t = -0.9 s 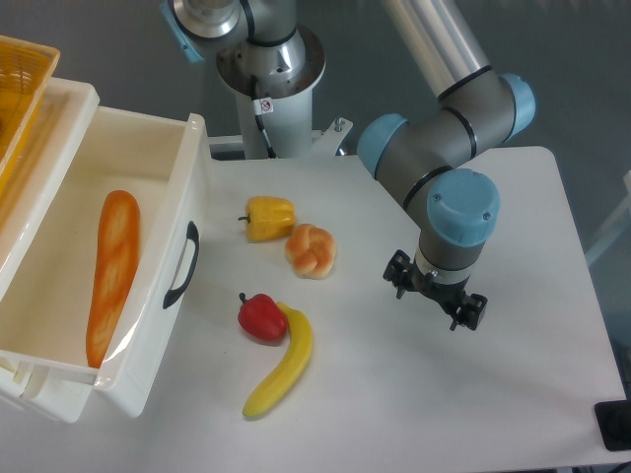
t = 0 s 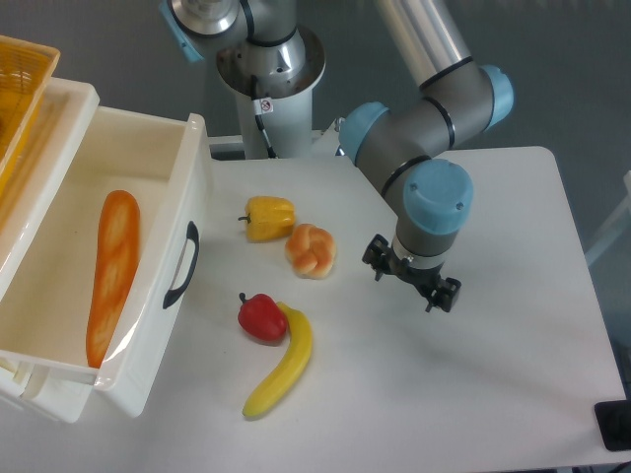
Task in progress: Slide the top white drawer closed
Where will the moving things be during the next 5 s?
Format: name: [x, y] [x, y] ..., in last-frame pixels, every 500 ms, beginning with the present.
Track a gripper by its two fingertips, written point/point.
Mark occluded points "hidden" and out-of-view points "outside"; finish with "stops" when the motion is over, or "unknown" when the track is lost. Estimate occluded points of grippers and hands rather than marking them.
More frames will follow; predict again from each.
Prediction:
top white drawer with black handle: [114, 258] [114, 258] [114, 258] [114, 258] [112, 257] [109, 256] [105, 255] [96, 253] [82, 250] [67, 246] [59, 244]
orange baguette: [112, 276] [112, 276] [112, 276] [112, 276] [110, 275] [106, 274] [102, 273] [91, 269] [70, 265] [45, 259] hidden
gripper: [427, 302]/[381, 274] [381, 303]/[330, 284] [327, 306]/[303, 300] [263, 285]/[263, 285] [217, 269]/[217, 269] [202, 262]/[202, 262] [193, 259]/[193, 259] [178, 254]/[178, 254] [157, 251]/[157, 251] [129, 245]/[129, 245] [110, 242]/[110, 242]

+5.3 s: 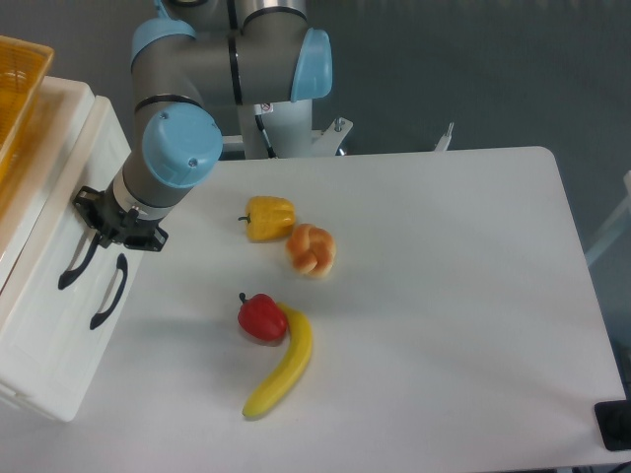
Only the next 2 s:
gripper: [106, 241]/[106, 241] [115, 247]/[106, 243] [250, 272]/[204, 258] [376, 311]/[315, 304] [450, 321]/[393, 305]

